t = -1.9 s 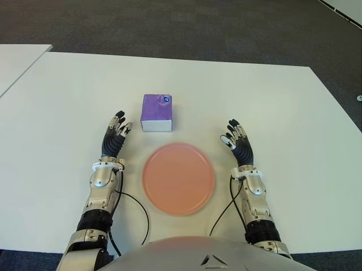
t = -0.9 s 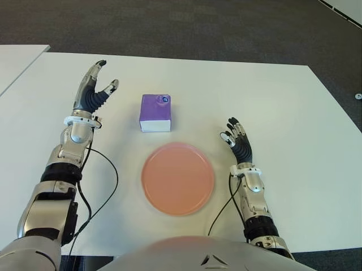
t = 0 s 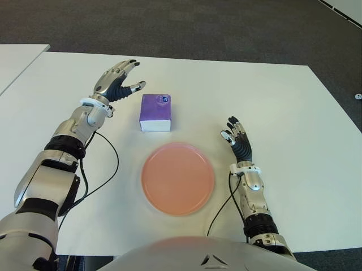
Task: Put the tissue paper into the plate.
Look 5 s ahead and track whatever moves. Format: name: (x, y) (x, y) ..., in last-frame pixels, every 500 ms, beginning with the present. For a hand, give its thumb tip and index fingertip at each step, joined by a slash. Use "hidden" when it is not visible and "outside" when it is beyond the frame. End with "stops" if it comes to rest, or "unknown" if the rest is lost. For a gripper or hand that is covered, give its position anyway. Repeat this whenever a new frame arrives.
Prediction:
hand on the left: (144, 82)/(135, 60) (155, 101)/(152, 80) (166, 119)/(169, 100) (169, 126)/(175, 108) (168, 129)/(174, 111) (166, 128)/(173, 109) (166, 122)/(173, 101) (166, 120)/(173, 98) (166, 124)/(172, 103) (165, 128)/(170, 108) (162, 127)/(167, 108)
hand on the right: (222, 132)/(232, 117) (220, 132)/(232, 116) (219, 131)/(231, 115) (216, 132)/(229, 114) (213, 133)/(225, 112) stops

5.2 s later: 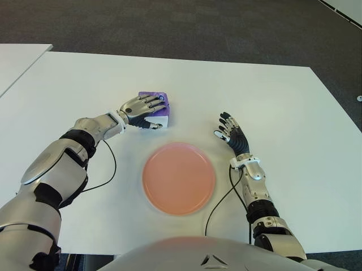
hand on the left: (162, 126)/(165, 107) (159, 124)/(163, 104) (158, 119)/(162, 96) (157, 114)/(161, 88) (154, 111)/(157, 83) (150, 113)/(150, 86) (148, 119)/(148, 95) (148, 121)/(146, 99) (149, 119)/(146, 98) (150, 119)/(147, 98) (152, 122)/(151, 101)
hand on the right: (215, 132)/(224, 112) (215, 133)/(225, 113) (216, 134)/(225, 114) (216, 135)/(225, 115) (217, 135)/(225, 115) (218, 135)/(224, 115) (219, 134)/(226, 115) (220, 134)/(227, 115) (220, 135)/(228, 115) stops

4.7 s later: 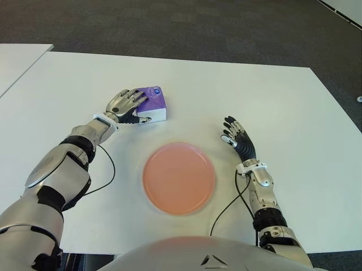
purple tissue pack: (151, 104) (156, 107) (160, 110) (163, 112) (164, 113) (164, 114) (165, 114) (171, 119) (175, 121) (176, 121) (174, 113)
hand on the left: (150, 119)/(148, 98) (153, 124)/(153, 102) (155, 129)/(158, 106) (156, 131)/(161, 109) (156, 131)/(162, 110) (156, 131)/(163, 110) (156, 131)/(163, 111) (163, 135)/(168, 115) (168, 138)/(170, 118) (170, 138)/(170, 117) (169, 131)/(167, 109)

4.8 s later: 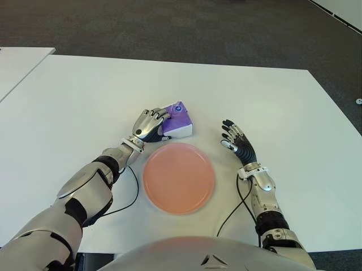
purple tissue pack: (176, 121) (170, 102) (163, 84) (166, 77) (175, 78) (181, 105) (181, 129) (175, 147) (178, 155) (180, 165) (186, 175)
hand on the left: (171, 138)/(170, 117) (167, 120)/(162, 97) (163, 102)/(154, 78) (165, 97)/(154, 70) (171, 101)/(161, 71) (174, 125)/(170, 96) (171, 147)/(174, 118) (165, 162)/(171, 135) (167, 171)/(174, 143) (168, 181)/(177, 153) (172, 191)/(183, 163)
hand on the right: (222, 142)/(227, 120) (222, 140)/(228, 119) (223, 138)/(229, 117) (223, 136)/(230, 117) stops

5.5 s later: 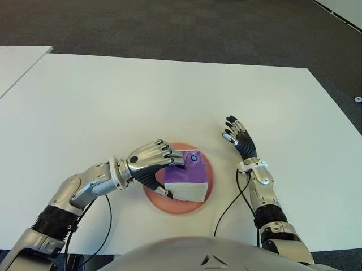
purple tissue pack: (186, 176) (180, 173) (176, 170) stops
hand on the left: (172, 197)/(184, 166) (171, 197)/(181, 164) (168, 196)/(180, 160) (160, 184)/(178, 146) (150, 130)/(165, 93) (83, 78)/(115, 57) (80, 90)/(101, 79) (110, 110)/(112, 99) (130, 124)/(125, 114) (135, 127)/(126, 117) (140, 131)/(132, 120)

